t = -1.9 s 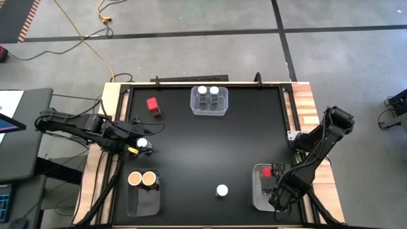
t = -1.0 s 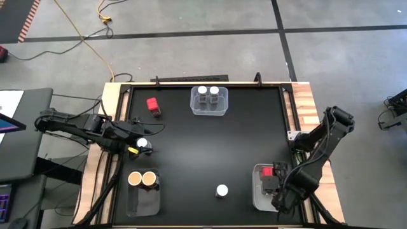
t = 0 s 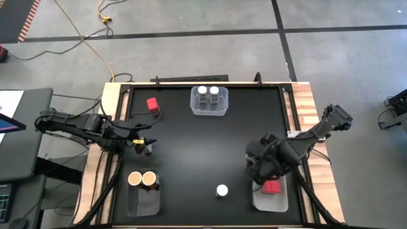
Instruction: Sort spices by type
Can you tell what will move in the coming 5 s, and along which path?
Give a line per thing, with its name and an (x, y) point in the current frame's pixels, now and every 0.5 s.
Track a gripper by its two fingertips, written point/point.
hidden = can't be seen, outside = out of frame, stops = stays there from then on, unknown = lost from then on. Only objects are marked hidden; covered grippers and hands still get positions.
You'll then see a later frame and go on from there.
robot's left gripper: (153, 128)/(157, 141) (152, 123)/(158, 135) (155, 121)/(159, 135) (155, 122)/(157, 137) (146, 134)/(146, 149) (143, 137)/(142, 152) (142, 139)/(141, 153) (142, 138)/(142, 151) (144, 136)/(145, 149) stops
robot's right gripper: (248, 159)/(256, 146) (241, 129)/(253, 121) (230, 130)/(239, 123) (231, 131)/(236, 124) (233, 136)/(239, 127) (234, 136)/(239, 127) (233, 132)/(240, 124) stops

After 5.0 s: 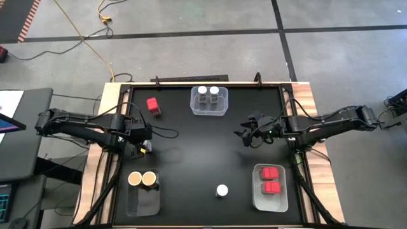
white-capped spice jar: (145, 146) (148, 144) (164, 139) (184, 120) (204, 101) (205, 99) (205, 101) stops
robot's left gripper: (145, 139)/(145, 148) (146, 139)/(148, 147) (161, 135)/(164, 142) (189, 118)/(192, 126) (201, 97)/(203, 105) (205, 96)/(205, 103) (203, 97)/(202, 104) (204, 96)/(204, 103) (201, 98)/(201, 105) (202, 101)/(202, 108) (204, 101)/(205, 108)
robot's right gripper: (234, 131)/(241, 124) (239, 130)/(246, 123) (250, 132)/(256, 124) (256, 139)/(262, 130) (256, 140)/(262, 131) (256, 135)/(262, 127) stops

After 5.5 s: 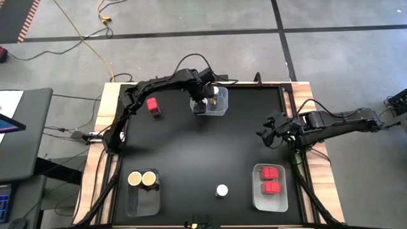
robot's left gripper: (204, 100)/(205, 109) (204, 99)/(204, 109) (200, 94)/(202, 105) (206, 110)/(207, 122) (211, 142)/(210, 154) (195, 148)/(194, 161) (183, 152)/(181, 166) (175, 156)/(172, 169) stops
robot's right gripper: (256, 132)/(263, 125) (256, 132)/(263, 125) (256, 132)/(263, 125) (256, 133)/(263, 125) (249, 137)/(256, 128) (240, 153)/(244, 141) (225, 163)/(229, 149) (216, 173)/(222, 160) (216, 191)/(221, 176) (219, 196)/(224, 181) (220, 198)/(224, 184)

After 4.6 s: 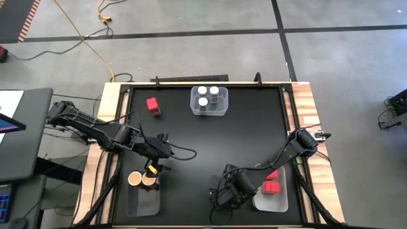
white-capped spice jar: hidden hidden hidden hidden hidden (227, 130) (225, 123) (220, 113) (216, 102) stops
robot's left gripper: (175, 156)/(171, 170) (174, 156)/(170, 169) (174, 156)/(170, 169) (175, 156)/(170, 170) (175, 156)/(172, 170) (179, 146)/(178, 160) (182, 134)/(184, 147) (182, 131)/(184, 144) stops
robot's right gripper: (219, 197)/(223, 182) (219, 198)/(223, 184) (219, 197)/(223, 183) (219, 197)/(223, 185) (224, 192)/(227, 183) (223, 154)/(224, 145) (230, 112)/(232, 104) (222, 105)/(222, 97) (218, 106)/(218, 98) (217, 109)/(217, 102) (215, 110)/(215, 100)

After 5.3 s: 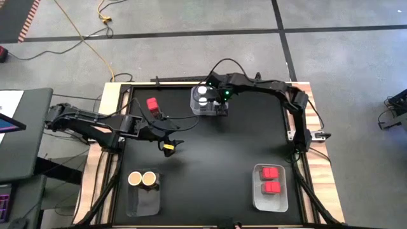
robot's left gripper: (181, 129)/(184, 141) (181, 129)/(184, 141) (181, 128)/(184, 141) (182, 125)/(187, 136) (178, 109)/(183, 121) (169, 109)/(170, 122) (159, 108)/(154, 120) (158, 104)/(149, 112) (160, 104)/(150, 110) stops
robot's right gripper: (215, 110)/(216, 100) (217, 106)/(218, 97) (220, 102)/(221, 92) (232, 104)/(235, 95) (247, 114)/(255, 109) (246, 118)/(255, 113) (242, 121)/(251, 116) (241, 121)/(249, 115) (240, 121)/(249, 115) stops

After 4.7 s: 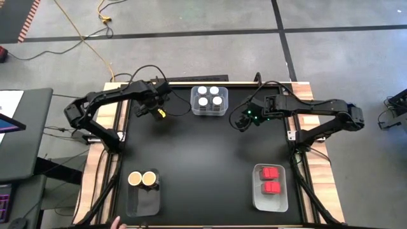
robot's left gripper: (159, 105)/(151, 109) (159, 104)/(152, 108) (161, 112)/(156, 118) (169, 124)/(166, 133) (173, 132)/(175, 141) (168, 128)/(168, 137) (170, 122)/(170, 136) (169, 121)/(172, 136) (161, 114)/(159, 128) (162, 115)/(154, 127) (161, 113)/(153, 124)

